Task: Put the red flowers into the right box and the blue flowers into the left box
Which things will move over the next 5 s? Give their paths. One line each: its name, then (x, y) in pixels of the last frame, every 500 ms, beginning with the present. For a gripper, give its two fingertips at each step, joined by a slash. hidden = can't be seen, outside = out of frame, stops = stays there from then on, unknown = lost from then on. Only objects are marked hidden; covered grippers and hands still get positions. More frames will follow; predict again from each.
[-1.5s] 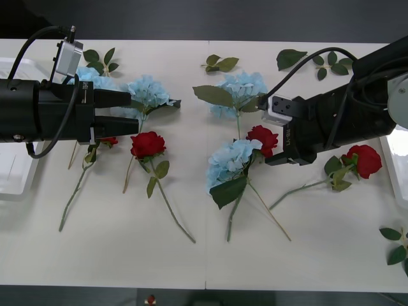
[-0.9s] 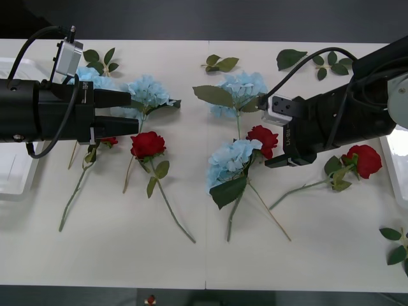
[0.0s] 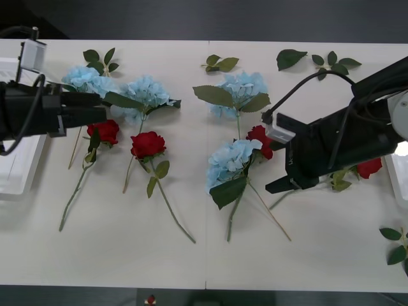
blue hydrangea: (87, 94) (87, 94) (87, 94) (88, 95) (90, 95) (63, 74) (8, 32) hidden (1, 101) (4, 108) (4, 110)
red rose: (343, 172) (343, 172) (343, 172) (343, 172) (341, 172) (339, 173) (345, 161) (380, 101) hidden hidden hidden
robot's left gripper: (100, 111)/(96, 99) (57, 101)/(34, 100) (81, 110)/(53, 106) (92, 117)/(63, 111) (100, 122)/(86, 118) (86, 109)/(86, 109) outside outside outside outside (32, 92)/(6, 87)
robot's right gripper: (268, 187)/(272, 151) (303, 141)/(331, 168) (351, 135)/(367, 169) (332, 159)/(354, 187) (312, 166)/(334, 192) (321, 175)/(327, 183) (325, 177)/(326, 177) (381, 104)/(382, 104) outside outside (391, 124)/outside

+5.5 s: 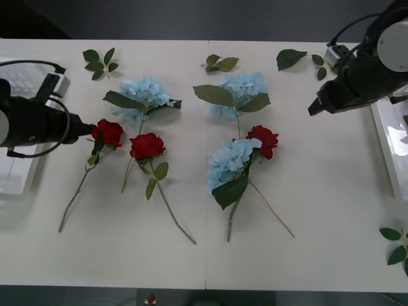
blue hydrangea: (236, 102) (236, 102) (236, 102) (237, 101) (241, 100) (249, 90) (263, 69) (275, 70) (284, 70) stops
red rose: (97, 156) (96, 155) (96, 155) (94, 145) (89, 122) (102, 99) (142, 74) (153, 65) (165, 58) (180, 62) (195, 65)
red rose: (253, 161) (253, 161) (253, 161) (253, 161) (253, 162) (264, 152) (293, 126) (304, 127) (313, 128) stops
robot's left gripper: (91, 133)/(66, 125) (98, 161)/(72, 151) (106, 157)/(76, 147) (97, 146)/(85, 143) (102, 132)/(102, 131) (97, 86)/(97, 86) (152, 70)/(151, 70) (170, 53)/(170, 54) (171, 52)/(170, 52) (172, 52)/(172, 52) (200, 58)/(200, 59)
robot's right gripper: (308, 113)/(341, 105) (264, 148)/(298, 156) (257, 163)/(290, 170) (241, 165)/(273, 172) (242, 159)/(266, 165) (255, 161)/(255, 161) (288, 126)/(289, 126) (303, 126)/(323, 123) (294, 126)/(320, 121) (279, 131)/(298, 126) (231, 152)/(248, 137)

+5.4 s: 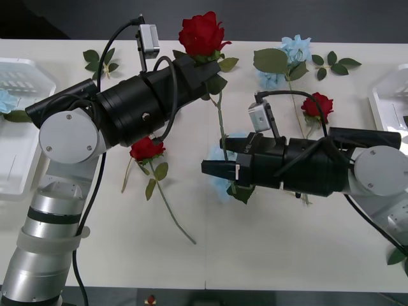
blue hydrangea: (142, 108) (142, 108) (142, 108) (142, 108) (142, 108) (142, 108) (142, 108) (142, 108) (126, 93) (85, 57) hidden
red rose: (207, 68) (207, 68) (207, 67) (232, 70) (324, 75) hidden hidden hidden (399, 116) stops
robot's left gripper: (216, 64)/(216, 64) (216, 64)/(216, 64) (213, 65)/(210, 67) (170, 88)/(159, 100) (107, 114)/(90, 116) (121, 101)/(93, 103) (147, 116)/(117, 114) (153, 125)/(123, 121) (143, 127)/(134, 126) (107, 92)/(107, 92) outside
robot's right gripper: (202, 164)/(218, 144) (191, 151)/(198, 143) (194, 146)/(195, 146) (213, 145)/(214, 145) (345, 135)/(345, 135) outside outside outside (350, 131)/(375, 143) (305, 118)/(330, 128) (299, 127)/(324, 135)

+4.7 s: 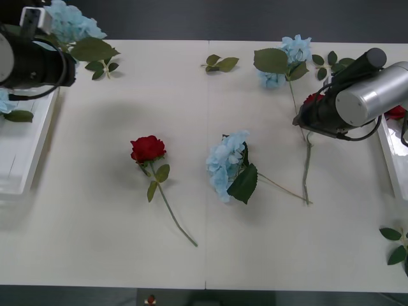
robot's left gripper: (65, 71)/(65, 71) outside outside outside outside (51, 111)/(16, 119) (120, 133)/(87, 139) (150, 150)/(115, 157) (153, 150)/(118, 159) (160, 163)/(127, 171) (155, 162)/(132, 167)
robot's right gripper: (296, 122)/(321, 130) (301, 129)/(326, 137) (309, 136)/(328, 140) (311, 136)/(324, 140) (307, 133)/(326, 136) (302, 127)/(323, 132) (307, 122)/(328, 127) (305, 129)/(326, 132) (300, 130)/(315, 133) (305, 131)/(310, 132) (310, 126)/(312, 126)

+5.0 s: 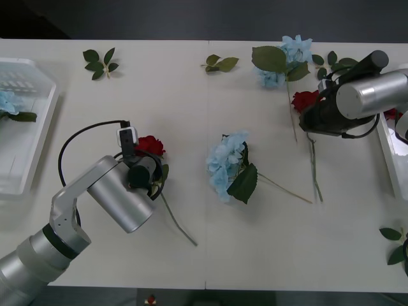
red rose: (155, 170) (150, 161) (145, 152) (116, 122) (94, 93) (158, 81) (228, 79) (232, 79) (231, 78) (247, 74) hidden
robot's left gripper: (155, 162)/(132, 167) (143, 163)/(142, 163) (142, 145)/(141, 146) (110, 116)/(109, 116) (89, 81)/(89, 81) (166, 69)/(165, 69) (231, 65)/(230, 65) (236, 64)/(236, 65) (236, 64)/(235, 65) (218, 71)/(205, 76) (159, 125)/(150, 116)
robot's right gripper: (310, 126)/(312, 126) (374, 95)/(374, 95) (348, 103)/(370, 99) (314, 112)/(340, 105) (317, 116)/(333, 117) (311, 145)/(318, 134) (255, 159)/(265, 141) (223, 156)/(234, 140) (225, 137)/(225, 137) (229, 136)/(229, 135) (332, 128)/(332, 128)

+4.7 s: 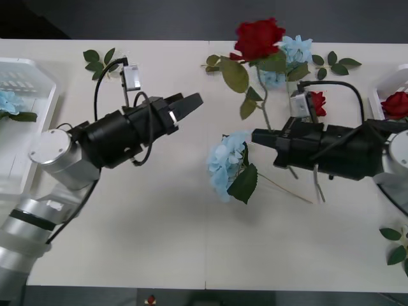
red rose: (258, 73) hidden hidden hidden hidden (404, 172) stops
robot's left gripper: (197, 99)/(182, 98) (143, 132)/(135, 118) (133, 122)/(124, 101) (135, 121)/(126, 101) (136, 121)/(128, 101) (136, 121)/(128, 101) (136, 120)/(128, 100) (136, 118)/(127, 99) (136, 118)/(127, 98) (135, 114)/(126, 95) (135, 114)/(126, 95)
robot's right gripper: (255, 134)/(255, 134) (386, 121)/(387, 121) outside outside outside (387, 130)/outside (327, 123)/(350, 120) (302, 127)/(326, 121) (302, 134)/(325, 130) (302, 137)/(320, 134) (310, 134)/(312, 134)

